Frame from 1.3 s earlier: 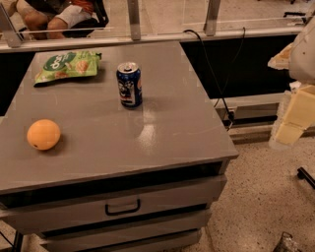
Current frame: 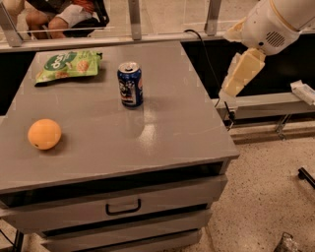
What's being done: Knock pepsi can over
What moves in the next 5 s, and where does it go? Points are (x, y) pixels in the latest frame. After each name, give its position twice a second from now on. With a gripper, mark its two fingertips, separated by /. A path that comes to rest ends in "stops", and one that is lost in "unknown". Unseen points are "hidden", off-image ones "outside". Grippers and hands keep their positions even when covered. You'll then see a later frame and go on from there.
blue pepsi can: (129, 85) (129, 85) (129, 85) (129, 85) (129, 85) (128, 86) (127, 90) (127, 89) (139, 82) (152, 81) (162, 85)
robot gripper: (224, 97)/(224, 35) (199, 85)/(206, 29) (175, 80)/(187, 29) (152, 85)/(162, 37) (138, 91)/(144, 48) (127, 95)/(129, 66) (122, 99)/(125, 78) (122, 98)/(125, 79) (135, 94)/(137, 74) (149, 94)/(150, 76) (159, 98)/(159, 79)

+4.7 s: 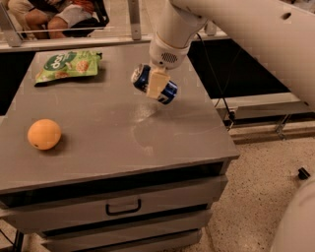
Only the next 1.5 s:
blue pepsi can: (155, 84) (165, 85) (170, 86) (164, 94)
robot gripper: (152, 97)/(153, 78) (163, 99)/(163, 80) (170, 99)/(168, 80) (164, 108)/(162, 88)

